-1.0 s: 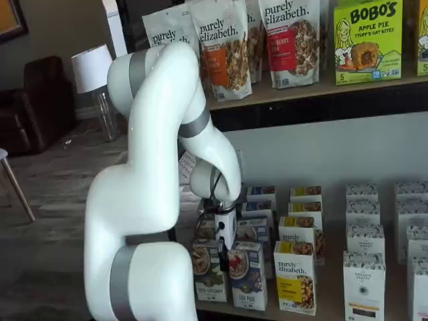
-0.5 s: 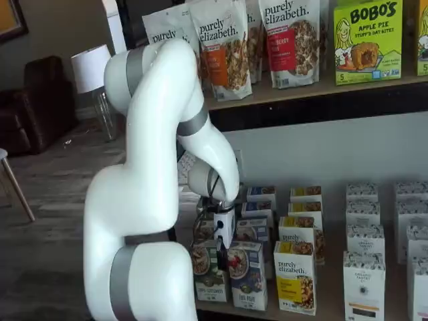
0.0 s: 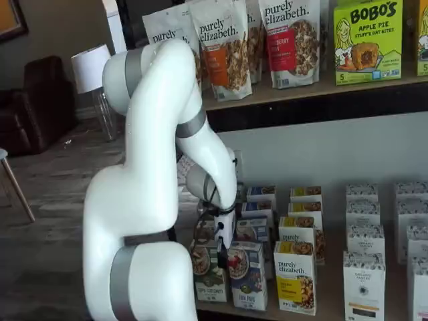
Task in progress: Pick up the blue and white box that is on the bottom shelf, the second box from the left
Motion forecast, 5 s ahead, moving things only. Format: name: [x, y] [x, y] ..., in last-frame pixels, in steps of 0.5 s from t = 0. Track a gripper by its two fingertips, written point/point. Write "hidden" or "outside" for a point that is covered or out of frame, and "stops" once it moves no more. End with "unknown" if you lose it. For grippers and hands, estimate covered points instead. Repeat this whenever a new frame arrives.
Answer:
gripper: [223, 265]/[229, 242] [226, 263]/[232, 240] [227, 261]/[233, 238] [229, 260]/[234, 237] [232, 259]/[237, 236] [234, 258]/[239, 236] [236, 258]/[240, 236] [239, 257]/[244, 236] [241, 259]/[245, 238] [241, 262]/[245, 241] [242, 266]/[246, 245]

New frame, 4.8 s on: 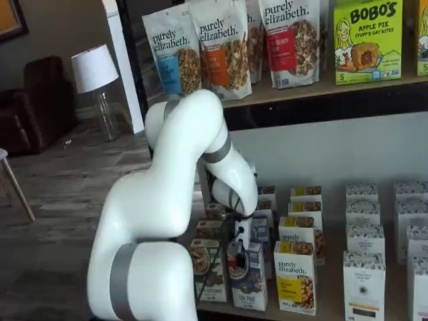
blue and white Flax Plus box: [247, 276] [247, 277] [247, 278] [247, 278] [247, 278] [247, 278] [247, 278] [245, 278] [241, 278] [237, 279] [233, 279]
gripper: [241, 264]/[245, 244] [242, 267]/[246, 247] [242, 267]/[246, 248] [243, 267]/[246, 251] [242, 267]/[245, 251] [242, 266]/[245, 252] [243, 266]/[245, 255] [241, 266]/[243, 255] [238, 265]/[240, 254] [234, 265]/[236, 254] [227, 266]/[230, 255]

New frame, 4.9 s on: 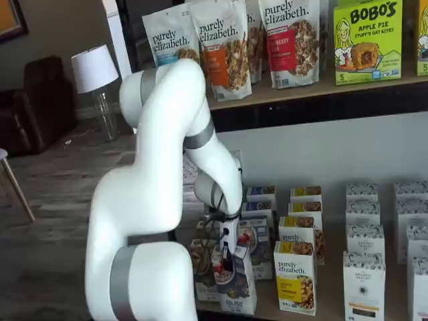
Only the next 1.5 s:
blue and white Flax Plus box: [234, 279] [231, 280] [227, 280] [225, 281]
gripper: [229, 266]/[232, 255] [223, 268]/[226, 256] [220, 267]/[223, 255] [218, 265]/[221, 253]

